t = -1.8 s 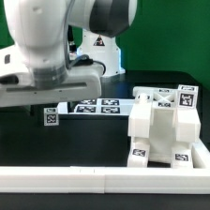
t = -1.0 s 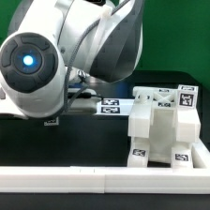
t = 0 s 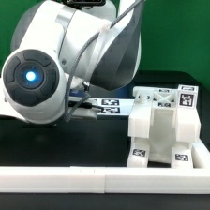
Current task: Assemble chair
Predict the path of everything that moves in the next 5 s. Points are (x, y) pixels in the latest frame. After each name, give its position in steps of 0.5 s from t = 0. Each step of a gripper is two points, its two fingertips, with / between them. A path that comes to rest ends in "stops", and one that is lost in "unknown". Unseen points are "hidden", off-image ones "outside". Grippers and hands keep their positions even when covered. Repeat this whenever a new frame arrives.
white cube nut with tags: hidden hidden (60, 80) (124, 68) (133, 71) (140, 75) (143, 82) (145, 87) (145, 89) (143, 90) (142, 91)
gripper: (43, 113)/(56, 114) (41, 81)/(56, 82) (50, 77)/(66, 78) (122, 61)/(139, 63) (130, 64)/(147, 64) (132, 71)/(150, 72) (137, 81)/(154, 81) (135, 86)/(153, 87) (135, 88)/(153, 88) (129, 87)/(158, 89) (119, 79)/(160, 80)

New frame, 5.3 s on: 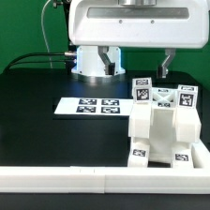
gripper: (114, 74)/(156, 76) (119, 75)/(161, 77) (120, 84)/(161, 86) (130, 86)/(152, 88) (133, 85)/(148, 88) (139, 83)/(148, 88) (139, 86)/(144, 91) (136, 85)/(164, 93) (131, 88)/(169, 94) (126, 92)/(167, 94) (137, 92)/(154, 94)

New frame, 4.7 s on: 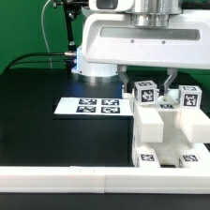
gripper: (134, 92)/(158, 94) (138, 92)/(154, 95) (143, 91)/(151, 96) (143, 90)/(157, 98) (130, 91)/(167, 97) (128, 92)/(169, 96) (141, 93)/(158, 96) (147, 91)/(156, 97) (149, 92)/(155, 98) (136, 91)/(170, 99) (128, 93)/(169, 96)

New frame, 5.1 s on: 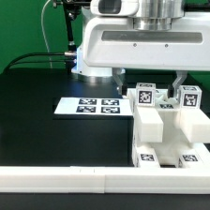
gripper: (127, 94)/(168, 96) (139, 95)/(156, 97) (141, 94)/(154, 98) (144, 95)/(151, 100) (129, 93)/(160, 101) (128, 95)/(169, 97) (134, 94)/(161, 97) (143, 93)/(153, 98) (146, 93)/(147, 98) (145, 92)/(155, 100) (136, 94)/(167, 101)

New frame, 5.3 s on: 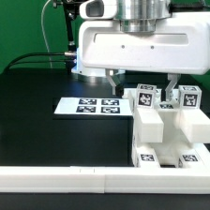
gripper: (122, 96)/(162, 99) (134, 97)/(150, 99) (138, 95)/(145, 99) (141, 95)/(138, 101) (147, 92)/(154, 104) (138, 95)/(166, 104) (133, 97)/(162, 102) (142, 97)/(153, 101) (147, 97)/(148, 102) (149, 97)/(147, 102) (154, 89)/(151, 99)

